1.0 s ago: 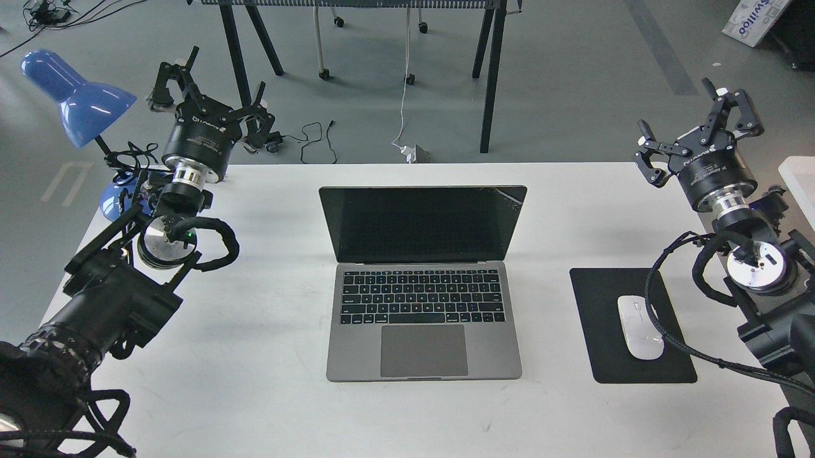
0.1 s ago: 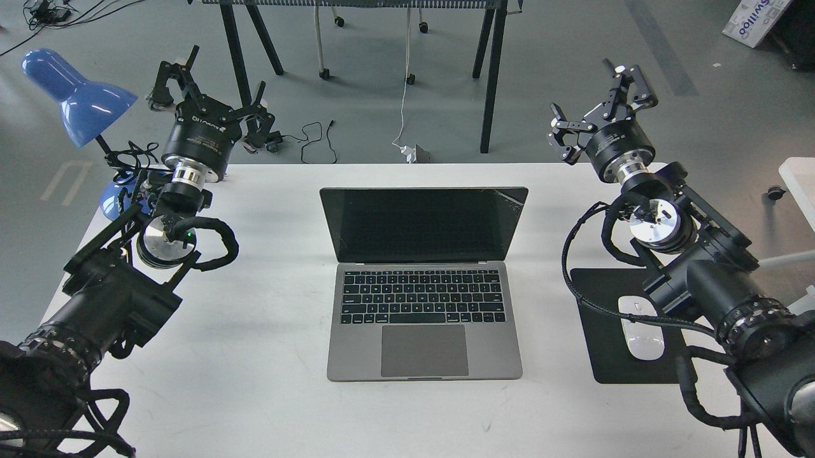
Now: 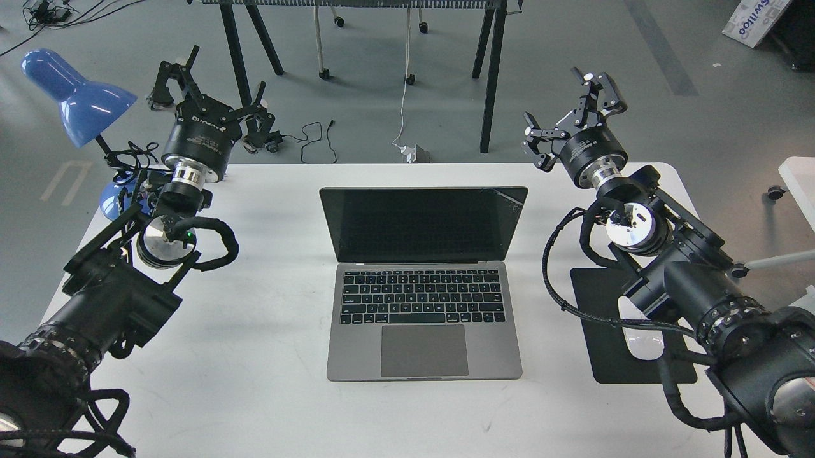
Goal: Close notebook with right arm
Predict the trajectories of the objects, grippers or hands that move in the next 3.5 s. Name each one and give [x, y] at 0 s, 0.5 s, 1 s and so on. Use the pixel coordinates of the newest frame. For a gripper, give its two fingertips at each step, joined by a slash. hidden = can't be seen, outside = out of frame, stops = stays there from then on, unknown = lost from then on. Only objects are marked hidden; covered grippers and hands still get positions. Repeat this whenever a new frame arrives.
grey laptop: [424, 282] [424, 302] [424, 319] stops
robot's right gripper: [560, 73]/[518, 113] [505, 106]/[470, 152] [495, 161]/[473, 210] [478, 213]/[470, 261] [467, 256]/[470, 301] [470, 260]/[474, 305] [538, 110]/[513, 162] [667, 47]/[608, 85]

